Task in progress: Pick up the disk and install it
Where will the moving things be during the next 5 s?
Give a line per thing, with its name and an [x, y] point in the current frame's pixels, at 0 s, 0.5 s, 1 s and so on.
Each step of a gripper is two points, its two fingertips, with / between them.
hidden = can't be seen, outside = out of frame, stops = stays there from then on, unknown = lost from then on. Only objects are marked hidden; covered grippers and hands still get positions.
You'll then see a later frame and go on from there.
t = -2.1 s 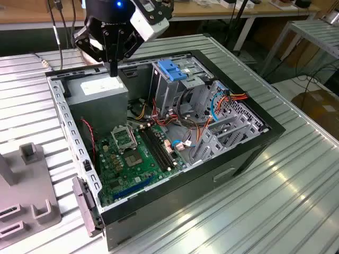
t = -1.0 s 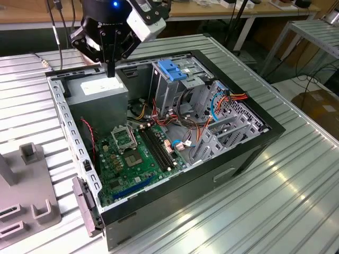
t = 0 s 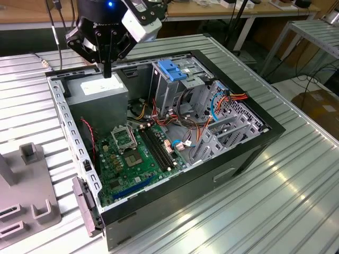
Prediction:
gripper: [110, 78]/[110, 78] [109, 78]/[109, 78] [108, 78]/[108, 78] [107, 79]/[107, 79] [106, 79]/[106, 79] [105, 79]/[105, 79] [104, 79]/[104, 79] [102, 80]/[102, 80] [101, 80]/[101, 80] [99, 80]/[99, 80] [98, 81]/[98, 81]

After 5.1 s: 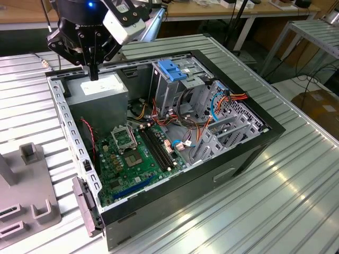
gripper: [98, 81]/[97, 81] [96, 81]/[96, 81] [95, 81]/[94, 81] [92, 82]/[92, 82] [90, 82]/[90, 83] [87, 83]/[87, 83] [80, 85]/[80, 85] [74, 86]/[74, 86] [68, 87]/[68, 87] [59, 89]/[59, 89] [49, 92]/[49, 92]

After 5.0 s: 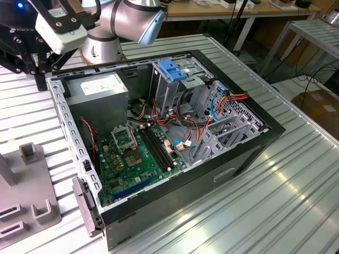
gripper: [49, 92]/[49, 92] [41, 94]/[41, 94] [30, 96]/[30, 96] [22, 98]/[22, 98] [10, 101]/[10, 101] outside outside outside outside outside outside

